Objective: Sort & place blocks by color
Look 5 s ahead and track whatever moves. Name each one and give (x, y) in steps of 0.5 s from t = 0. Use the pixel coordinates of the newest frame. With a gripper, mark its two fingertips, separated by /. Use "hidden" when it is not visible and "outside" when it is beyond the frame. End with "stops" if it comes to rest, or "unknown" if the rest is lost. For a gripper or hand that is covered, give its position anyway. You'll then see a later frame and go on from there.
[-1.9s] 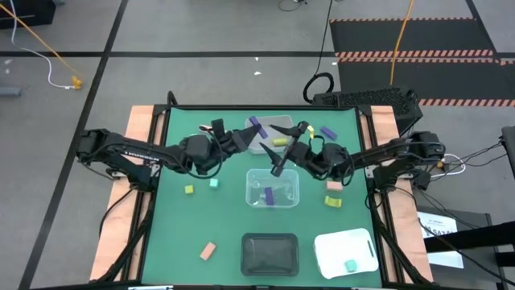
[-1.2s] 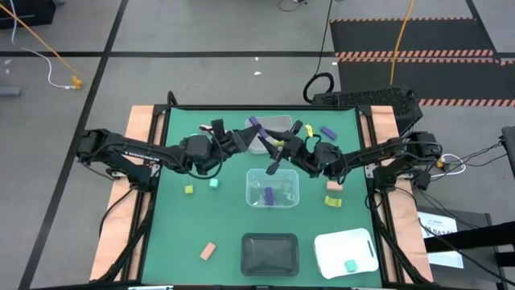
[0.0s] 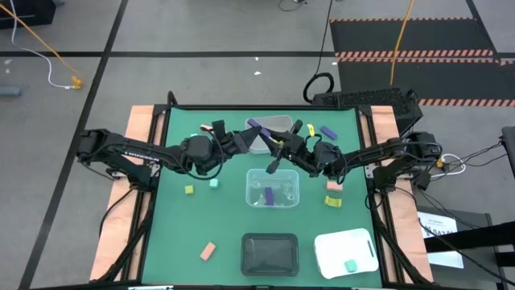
long purple block: (259, 128) (268, 150) (277, 173) (280, 191) (284, 193) stops
robot's left gripper: (259, 127)/(261, 127) (257, 125)/(263, 126) (258, 132)/(266, 135) (254, 155)/(261, 157) (215, 177)/(222, 179) (186, 186)/(194, 189) (183, 190)/(196, 191) (184, 191)/(194, 190) (196, 184)/(203, 184) (231, 160)/(237, 163) (251, 154)/(255, 161)
robot's right gripper: (260, 133)/(261, 131) (270, 138)/(271, 136) (281, 181)/(282, 179) (280, 193)/(281, 190) (279, 195)/(281, 188) (278, 196)/(282, 187) (278, 195)/(282, 187) (278, 195)/(282, 187) (277, 193)/(282, 185) (261, 167)/(266, 162) (258, 160)/(262, 158)

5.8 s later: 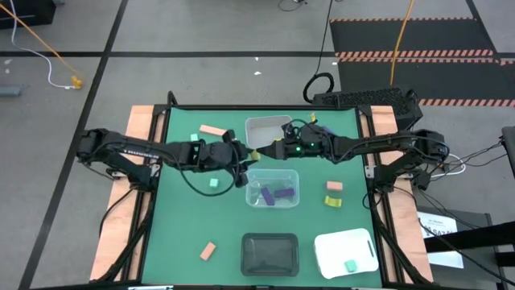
yellow-green cube: (255, 155) (258, 152) (260, 149) (261, 148) hidden hidden (280, 138) (283, 133) (279, 133) stops
robot's left gripper: (255, 151)/(258, 158) (258, 148)/(260, 155) (261, 144)/(263, 151) (263, 143)/(265, 150) (263, 134)/(267, 147) (254, 130)/(262, 142) (237, 138)/(246, 145) (213, 153)/(224, 158) (213, 164)/(225, 168) (212, 172)/(224, 175) (204, 178)/(216, 180)
robot's right gripper: (256, 149)/(260, 150) (257, 145)/(261, 144) (258, 144)/(264, 144) (260, 143)/(263, 143) (262, 143)/(263, 143) (273, 130)/(274, 129) (280, 123)/(282, 123) (282, 127)/(285, 127) (276, 129)/(282, 127) (270, 139)/(273, 136) (283, 150)/(282, 144)

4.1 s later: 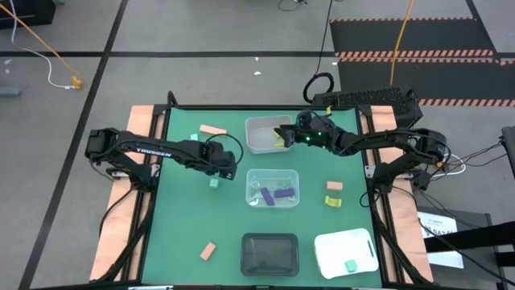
teal cube: (214, 184) hidden hidden hidden hidden hidden (255, 164) (261, 162) (262, 161) (263, 161) (267, 163)
robot's left gripper: (213, 166)/(225, 170) (212, 173)/(224, 176) (208, 179)/(219, 180) (211, 180)/(222, 181) (212, 183)/(218, 183) (228, 179)/(234, 180) (257, 159)/(260, 160) (261, 161)/(264, 162) (264, 158)/(265, 158) stops
robot's right gripper: (274, 129)/(279, 127) (271, 141)/(274, 137) (284, 151)/(283, 146) (283, 160)/(283, 155) (283, 161)/(283, 156) (283, 170)/(285, 163) (272, 171)/(272, 159) (265, 168)/(266, 155) (260, 165)/(261, 151) (252, 163)/(253, 154) (255, 167)/(255, 160)

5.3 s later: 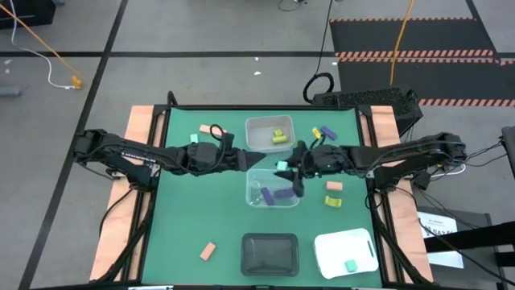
pink block: (208, 251) (208, 251) (208, 251) (208, 251) (208, 251) (208, 251) hidden hidden hidden (216, 245) (216, 245)
robot's left gripper: (261, 153)/(266, 154) (239, 147)/(247, 149) (238, 158)/(243, 161) (219, 207)/(223, 210) (203, 231)/(210, 238) (203, 244)/(212, 250) (209, 249)/(217, 254) (207, 247)/(216, 252) (211, 248)/(217, 256) (211, 244)/(213, 247) (219, 249)/(220, 250)
robot's right gripper: (274, 173)/(275, 167) (317, 227)/(318, 222) (345, 254)/(345, 248) (348, 261)/(348, 253) (344, 267)/(341, 254) (343, 267)/(339, 253) stops

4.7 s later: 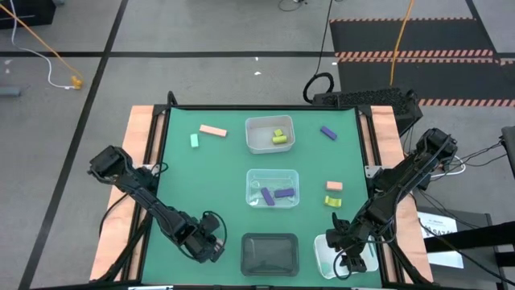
pink block: (216, 245) (216, 245) (218, 231) (221, 216) (223, 208) hidden hidden hidden hidden hidden hidden
robot's left gripper: (214, 241)/(214, 241) (220, 257)/(222, 260) (212, 243)/(217, 247) (211, 222)/(216, 225) (222, 203)/(226, 207) (225, 200)/(224, 207) (228, 198)/(226, 205) (229, 200)/(228, 207) (234, 203)/(232, 210) (222, 206)/(222, 209) (221, 197)/(219, 208)
robot's right gripper: (341, 266)/(337, 253) (341, 266)/(337, 253) (342, 260)/(340, 248) (349, 268)/(346, 255) (332, 256)/(327, 246) (317, 236)/(315, 226) (305, 217)/(305, 208) (301, 210)/(301, 201) (300, 209)/(301, 200) (299, 206)/(300, 197) (296, 199)/(298, 190)

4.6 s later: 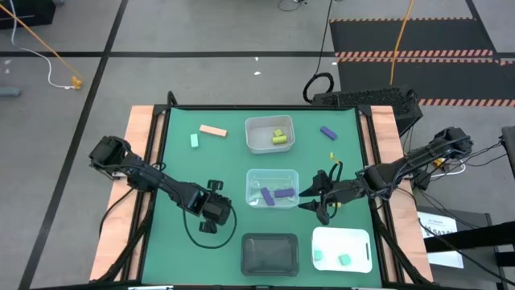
pink block: hidden hidden hidden hidden hidden (249, 160) (259, 165) (261, 164) (262, 168) (275, 189) (281, 217)
robot's left gripper: (222, 205)/(221, 210) (222, 194)/(220, 205) (225, 198)/(222, 207) (222, 198)/(221, 201) (237, 174)/(238, 177) (251, 157)/(252, 159) (263, 164)/(264, 166) (264, 163)/(265, 166) (265, 164)/(266, 167) (266, 175)/(266, 178) (263, 179)/(263, 181)
robot's right gripper: (298, 205)/(299, 195) (296, 199)/(298, 190) (295, 198)/(297, 190) (293, 195)/(295, 187) (286, 180)/(289, 172) (266, 168)/(267, 159) (259, 170)/(260, 160) (256, 168)/(257, 163) (260, 180)/(259, 179) (276, 194)/(276, 193) (287, 223)/(287, 222)

